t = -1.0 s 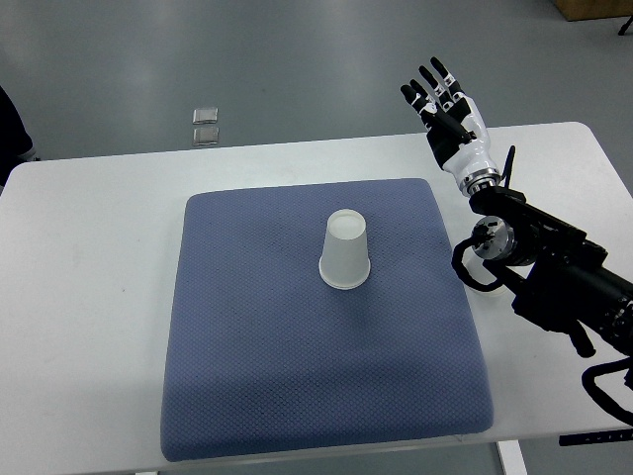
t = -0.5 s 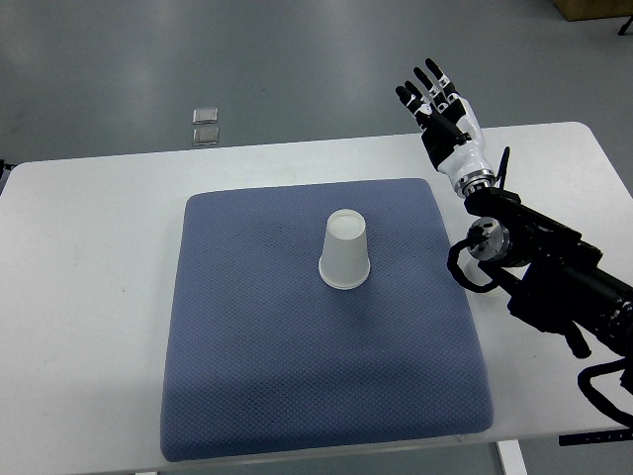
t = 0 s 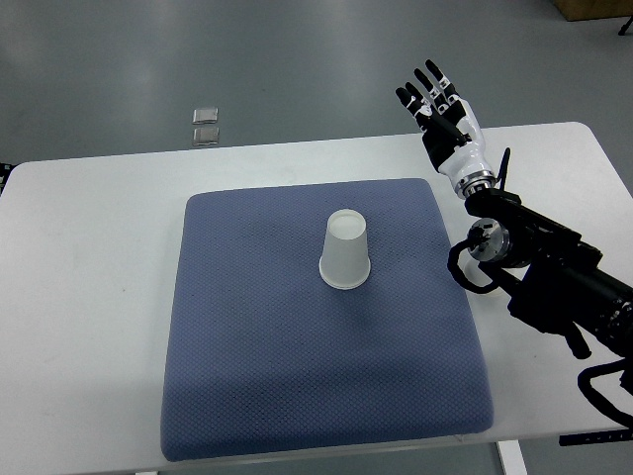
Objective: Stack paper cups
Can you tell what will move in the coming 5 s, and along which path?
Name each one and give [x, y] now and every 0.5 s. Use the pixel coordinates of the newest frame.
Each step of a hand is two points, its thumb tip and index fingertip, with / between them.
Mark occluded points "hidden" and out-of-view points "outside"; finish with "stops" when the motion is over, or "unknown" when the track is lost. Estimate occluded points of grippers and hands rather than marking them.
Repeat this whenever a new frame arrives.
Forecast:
white paper cup: [494, 262] [494, 262] [494, 262] [494, 262] [494, 262] [494, 262] [494, 262] [494, 262] [492, 248] [491, 233] [462, 192]
black and white robot hand: [419, 116]/[399, 90] [378, 87]/[393, 84] [394, 156]/[384, 101] [505, 222]/[439, 184] [533, 239]/[465, 206] [522, 265]/[458, 229] [519, 270]/[462, 237] [515, 274]/[466, 244] [512, 258]/[468, 233] [509, 241]/[470, 222] [481, 197]/[440, 182]

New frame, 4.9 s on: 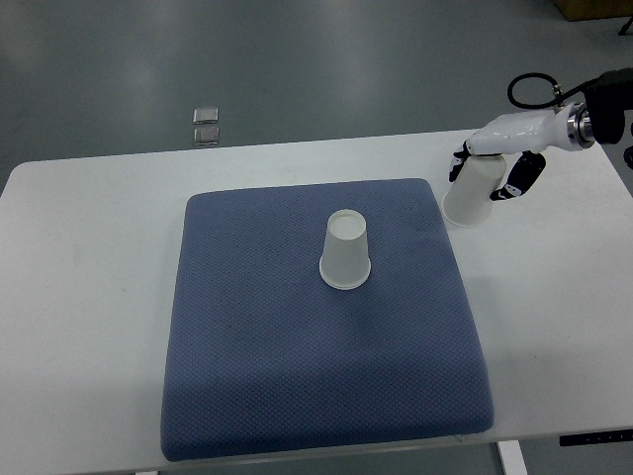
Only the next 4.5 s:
white paper cup: [473, 191] [419, 195] [365, 199] [351, 204] [347, 210] [346, 245] stops
black and white robot hand: [492, 197]/[451, 180] [439, 199]/[394, 188] [385, 201]/[338, 195] [370, 207]/[324, 201] [371, 215]/[319, 206] [382, 216]/[308, 195] [385, 154]/[336, 97] [398, 122]/[388, 92] [415, 107]/[420, 93] [429, 113]/[423, 99]

